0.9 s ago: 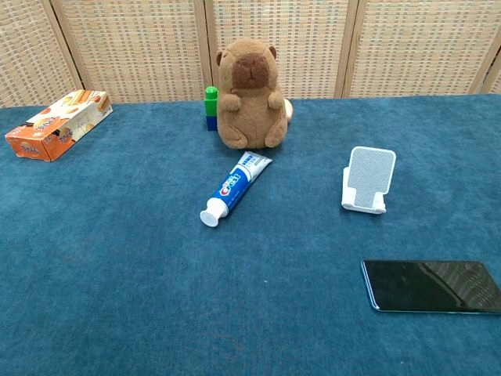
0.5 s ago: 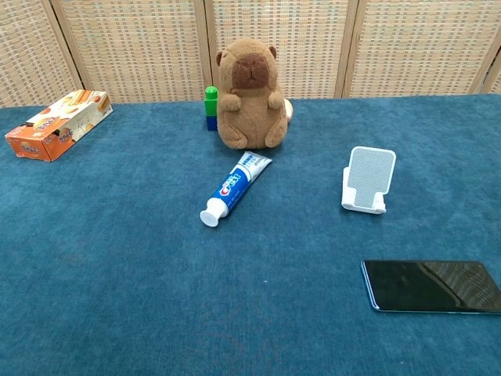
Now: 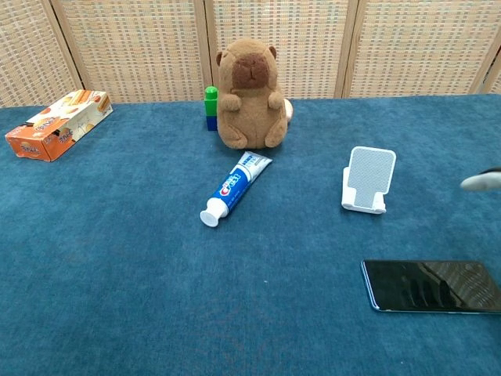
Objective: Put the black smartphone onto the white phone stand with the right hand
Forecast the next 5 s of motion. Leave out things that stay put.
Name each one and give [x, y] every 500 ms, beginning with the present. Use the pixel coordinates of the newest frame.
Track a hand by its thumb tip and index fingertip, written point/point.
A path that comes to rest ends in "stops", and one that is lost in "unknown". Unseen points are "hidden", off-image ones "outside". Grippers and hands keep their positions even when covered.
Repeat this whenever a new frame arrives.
black smartphone: [432, 286] [432, 286] [432, 286] [433, 286] [433, 261] [419, 183] [387, 127] [382, 133] [389, 152] [384, 153] [385, 151]
right robot hand: [499, 266]/[462, 185] [491, 305]/[437, 222] [473, 322]/[418, 243] [460, 322]/[417, 254] [460, 296]/[417, 230] [453, 207]/[400, 149] [419, 135]/[360, 107] [407, 144]/[348, 136] [413, 166]/[354, 161] [408, 166]/[348, 161] [409, 163]/[350, 160]

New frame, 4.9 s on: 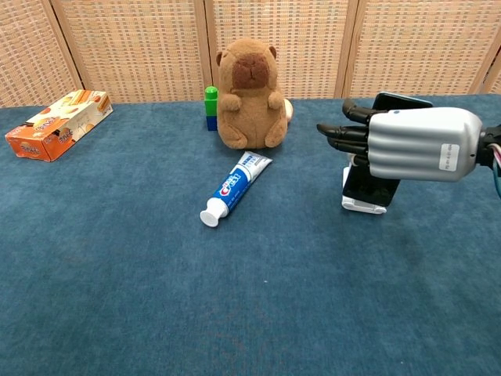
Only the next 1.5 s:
black smartphone: [385, 150] [383, 156] [379, 155] [374, 154]

